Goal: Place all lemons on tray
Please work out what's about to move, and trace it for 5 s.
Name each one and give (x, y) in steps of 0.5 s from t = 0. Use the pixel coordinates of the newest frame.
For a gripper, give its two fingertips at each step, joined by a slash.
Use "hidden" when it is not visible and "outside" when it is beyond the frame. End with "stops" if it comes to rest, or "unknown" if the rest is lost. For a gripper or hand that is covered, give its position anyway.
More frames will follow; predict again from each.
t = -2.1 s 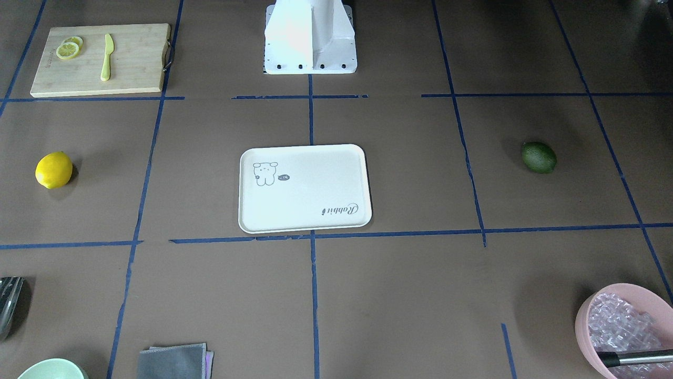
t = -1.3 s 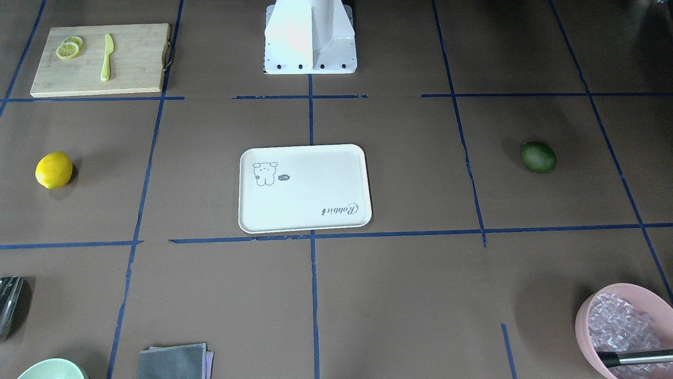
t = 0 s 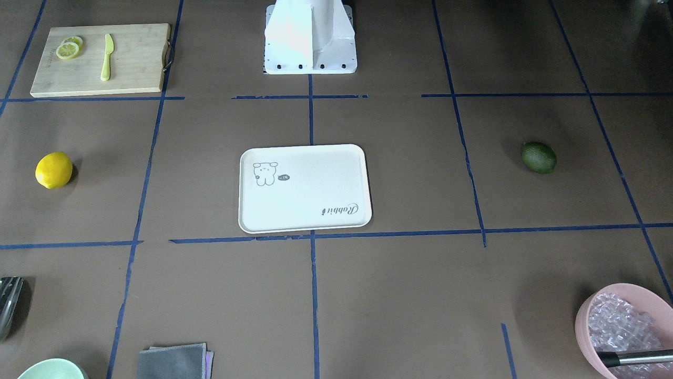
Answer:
yellow lemon: (54, 171) (54, 171) (54, 171) (54, 171) (54, 171) (87, 166) (150, 157) (220, 153) (274, 161) (280, 168) (282, 173)
robot's right gripper: outside (38, 176)/(1, 177) (64, 172)/(27, 172) (71, 169)/(34, 170) (74, 172)/(38, 172) (74, 173)/(48, 173) (123, 163)/(98, 163) (243, 153)/(220, 152) (293, 167)/(271, 163) (298, 180)/(276, 175) (298, 180)/(276, 175)

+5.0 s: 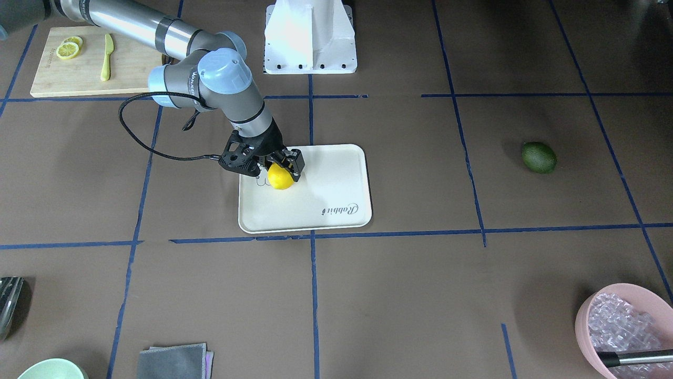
robot's left gripper: outside outside outside outside (634, 131)/(603, 132) (581, 137)/(556, 149) (569, 145)/(545, 161) (559, 148)/(535, 162) (550, 151)/(526, 165) (546, 153)/(522, 167) (534, 157)/(515, 167)
robot's right gripper: (298, 180)/(276, 175) (302, 179)/(271, 171) (271, 163)/(238, 154) (143, 158)/(105, 155) (23, 159)/outside (6, 159)/outside stops

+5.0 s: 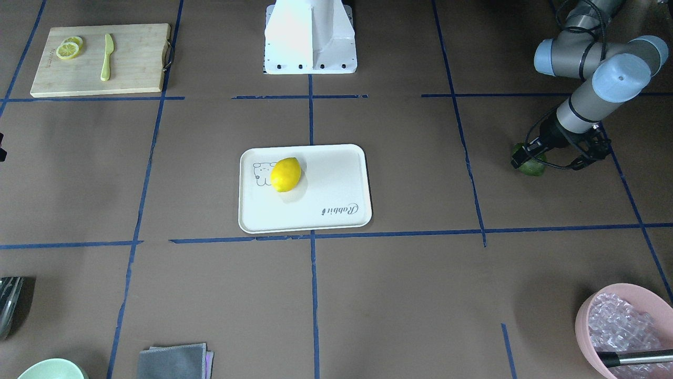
dark green lemon: (530, 159) (439, 157) (393, 164) (353, 172) (328, 177) stops
robot's left gripper: (531, 158)/(513, 166) (446, 158)/(427, 164) (355, 170)/(332, 175) (341, 178)/(318, 183) (333, 176)/(311, 181) (337, 175)/(308, 180) (353, 168)/(321, 172) (472, 171)/(441, 171) (630, 168)/(594, 161) outside outside
robot's right gripper: (3, 158)/outside (4, 158)/outside (4, 158)/outside (5, 157)/outside (5, 157)/outside (5, 157)/outside (2, 156)/outside outside outside stops

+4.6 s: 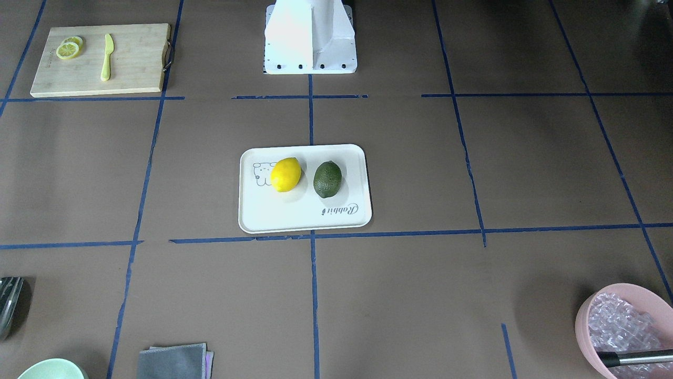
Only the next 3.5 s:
robot's left gripper: outside outside outside outside outside/(672, 132) outside/(668, 130) outside outside

